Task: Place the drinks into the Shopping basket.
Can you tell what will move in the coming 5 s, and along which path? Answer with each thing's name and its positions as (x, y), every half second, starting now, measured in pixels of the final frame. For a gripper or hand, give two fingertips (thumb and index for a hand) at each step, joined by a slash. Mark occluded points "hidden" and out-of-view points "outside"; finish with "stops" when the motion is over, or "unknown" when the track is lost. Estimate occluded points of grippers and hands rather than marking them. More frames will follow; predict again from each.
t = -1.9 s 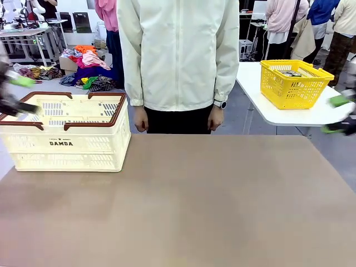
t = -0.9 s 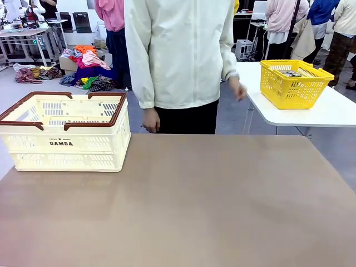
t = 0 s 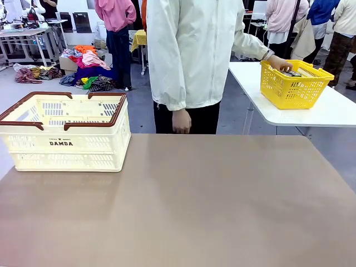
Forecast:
green soda can: (282, 83) (291, 38) (263, 88) (205, 155) (190, 168) stops
hand on the left: (189, 132)/(185, 133) (177, 132)/(174, 134) (154, 132)/(150, 133) (141, 114)/(139, 115) (140, 116)/(137, 117) (150, 122)/(147, 123) (158, 125)/(155, 127) (161, 127)/(158, 129) (163, 131)/(159, 133) (176, 132)/(172, 134) (179, 132)/(175, 133)
hand on the right: (281, 71)/(288, 71) (288, 28)/(295, 22) (260, 83)/(267, 89) (190, 153)/(190, 163) (184, 162)/(182, 169) (212, 135)/(214, 138) (223, 131)/(226, 133) (228, 128)/(231, 130) (220, 120)/(222, 122) (250, 77)/(257, 76) (275, 65)/(284, 63)
robot's right gripper: outside outside outside outside outside outside outside (332, 129)/(340, 103) stops

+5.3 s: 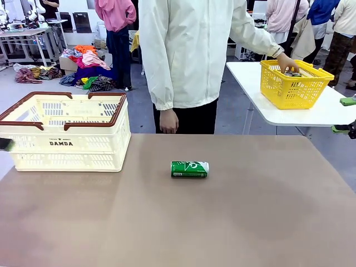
blue Pocari Sweat can: (289, 85) (289, 83) (293, 45) (258, 104) (212, 178) (192, 208) (194, 210) (197, 210) stops
hand on the left: (175, 132)/(172, 133) (180, 132)/(177, 133) outside outside (148, 112)/(145, 113) (149, 110)/(147, 111) (150, 115)/(147, 116) outside outside outside (156, 121)/(153, 123)
hand on the right: (283, 72)/(291, 72) (283, 72)/(290, 72) (290, 43)/(300, 33) (252, 98)/(266, 93) (204, 166)/(223, 168) (179, 195)/(202, 200) (194, 160)/(211, 168) (210, 135)/(220, 140) (218, 134)/(225, 137) (226, 132)/(230, 133) (224, 127)/(227, 129)
robot's left gripper: outside/(9, 145) (140, 127)/(122, 146) (187, 150)/(158, 158) (144, 115)/(131, 131) outside (6, 95)/(20, 125) (40, 95)/(43, 124) (16, 87)/(22, 119) (137, 116)/(116, 130) (194, 151)/(163, 155) (207, 146)/(179, 145)

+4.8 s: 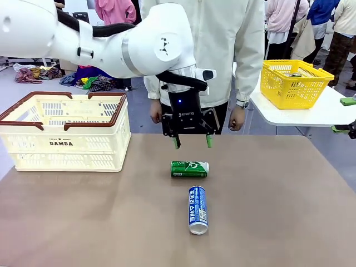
green soda can: (190, 169) (190, 169) (190, 169) (190, 169) (190, 169) (190, 169) (190, 169) (190, 169) (190, 170) (158, 134) (127, 99)
hand on the left: (160, 121)/(157, 123) (150, 121)/(146, 123) (148, 123)/(144, 125) (149, 123)/(146, 125) (149, 122)/(145, 124) (149, 123)/(145, 125) (148, 123)/(144, 125) outside (150, 126)/(146, 127) stops
hand on the right: (230, 127)/(233, 130) (215, 126)/(219, 127) (211, 123)/(215, 125) (211, 123)/(214, 125) (210, 124)/(212, 126) (208, 125)/(211, 127) (209, 126)/(212, 128) (210, 126)/(212, 129) (211, 127)/(214, 129) (213, 128)/(216, 130) (214, 130)/(217, 132)
robot's left gripper: (210, 147)/(181, 148) (209, 146)/(180, 146) (210, 143)/(190, 135) (206, 152)/(204, 135) (207, 152)/(205, 136) (197, 163)/(198, 147) (189, 178)/(190, 163) (189, 183)/(189, 168) (190, 179)/(190, 170) (185, 173)/(184, 164) (154, 112)/(154, 105)

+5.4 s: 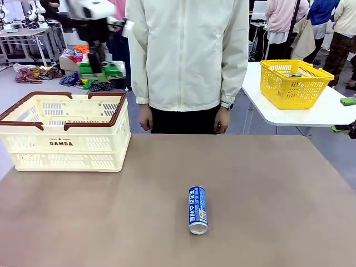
green soda can: (102, 71) (77, 105) (84, 131) (87, 147) (88, 157) stops
hand on the left: (151, 129)/(147, 130) (153, 128)/(149, 130) (153, 129)/(149, 131) (153, 130)/(149, 131) (153, 131)/(149, 132) (152, 131)/(149, 132) (152, 131)/(149, 132) (152, 131)/(149, 132) (152, 131)/(149, 132) (158, 132)/(154, 133) (164, 132)/(160, 134)
hand on the right: (215, 131)/(218, 133) (214, 129)/(217, 131) (215, 130)/(218, 131) (215, 130)/(218, 132) (214, 131)/(218, 132) (214, 131)/(218, 132) (215, 131)/(218, 132) (215, 131)/(218, 132) (215, 131)/(218, 132) (218, 127)/(221, 129) (221, 123)/(223, 125)
robot's left gripper: (107, 83)/(110, 76) (80, 111)/(81, 105) (89, 137)/(90, 131) (89, 140)/(91, 133) (87, 135)/(90, 123) (86, 99)/(86, 88) (90, 90)/(83, 95) (84, 119)/(84, 130) (52, 127)/(62, 140) (60, 123)/(68, 135) (60, 123)/(67, 135)

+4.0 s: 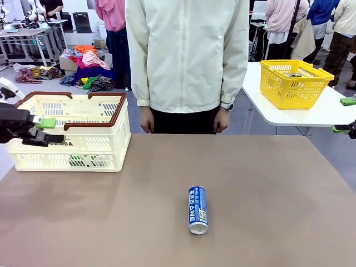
blue Pocari Sweat can: (286, 87) (286, 87) (286, 87) (286, 87) (286, 87) (294, 66) (300, 89) (283, 151) (270, 200) stops
hand on the left: (152, 131)/(149, 132) (158, 132)/(154, 133) (164, 132)/(160, 134) (185, 133)/(181, 135) (196, 132)/(191, 134) outside outside outside (152, 116)/(149, 117) (155, 124)/(151, 126) (160, 123)/(156, 126)
hand on the right: (215, 131)/(218, 132) (218, 127)/(221, 129) (221, 123)/(223, 125) (243, 92)/(248, 94) (272, 77)/(279, 78) (290, 62)/(300, 55) (291, 81)/(310, 79) (274, 138)/(297, 144) (255, 176)/(278, 186) (231, 134)/(237, 137) (225, 128)/(228, 130)
robot's left gripper: (52, 127)/(62, 140) (60, 123)/(68, 135) (60, 123)/(67, 135) (61, 123)/(68, 135) (147, 135)/(125, 138) (209, 185)/(181, 173) (218, 181)/(188, 172) (198, 161)/(167, 156) (63, 115)/(45, 128) (69, 134)/(47, 148) (191, 169)/(157, 170)

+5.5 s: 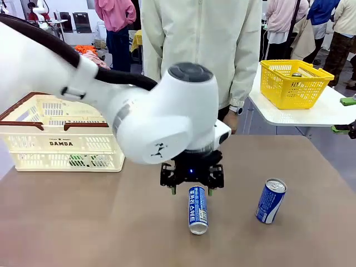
blue Pocari Sweat can: (198, 210) (198, 210) (198, 210) (200, 210) (199, 204) (184, 168) (162, 155) (125, 130) (80, 102) (60, 98) (44, 95)
hand on the left: outside outside (149, 119)/(145, 121) (150, 120)/(146, 122) (161, 88)/(156, 94) outside outside (162, 95)/(159, 100) (148, 113)/(145, 115) (147, 116)/(144, 117) (146, 118)/(143, 120)
hand on the right: (225, 132)/(229, 133) (224, 125)/(226, 128) (210, 123)/(214, 125) (213, 124)/(217, 127) (211, 125)/(215, 127) (206, 127)/(210, 130) (207, 126)/(210, 129) (209, 125)/(212, 127) stops
robot's left gripper: (210, 191)/(177, 188) (216, 205)/(186, 206) (216, 213)/(187, 214) (211, 216)/(192, 216) (205, 215)/(194, 216) (196, 181)/(183, 181) (156, 159)/(142, 160) (146, 146)/(133, 147) (78, 111)/(69, 113) (53, 103)/(43, 105) (54, 104)/(44, 105)

